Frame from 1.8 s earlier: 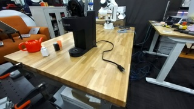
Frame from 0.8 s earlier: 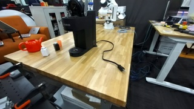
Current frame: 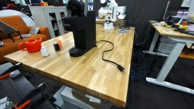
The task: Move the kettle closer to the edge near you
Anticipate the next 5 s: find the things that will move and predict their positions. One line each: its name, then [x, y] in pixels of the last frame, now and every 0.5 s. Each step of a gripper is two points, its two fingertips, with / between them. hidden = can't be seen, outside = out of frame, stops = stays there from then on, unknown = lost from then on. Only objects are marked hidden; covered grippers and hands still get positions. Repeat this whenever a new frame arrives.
black robot gripper: outside outside outside outside outside outside outside [0, 11]/[7, 12] [0, 11]/[8, 12] [2, 17]/[12, 19] [3, 22]/[14, 24]

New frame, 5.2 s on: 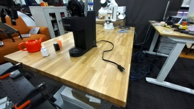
black robot gripper: [4, 23]/[14, 25] [5, 23]/[15, 26] [7, 29]/[16, 31] [9, 34]/[17, 37] [9, 35]/[17, 38] [16, 37]/[22, 40] [18, 41]/[24, 44] [21, 44]/[26, 46] [22, 47]/[24, 48] stops

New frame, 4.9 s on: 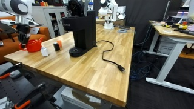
red kettle: [32, 46] [32, 46] [32, 47] [31, 49] [31, 49] [31, 49] [31, 49] [32, 47] [29, 48] [26, 49] [25, 50]
black robot gripper: [23, 48]/[24, 48] [24, 48]/[25, 49] [24, 50]/[25, 50] [24, 52]/[26, 52] [25, 52]/[26, 53] [25, 52]/[26, 53] [26, 52]/[28, 52] [29, 50]/[31, 50] [25, 51]/[28, 51] [21, 52]/[24, 51] [21, 53]/[25, 53]

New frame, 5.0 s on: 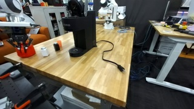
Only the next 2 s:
black robot gripper: [21, 53]/[25, 53] [20, 52]/[25, 52] [17, 51]/[30, 50] [13, 48]/[30, 46] [6, 44]/[24, 44]

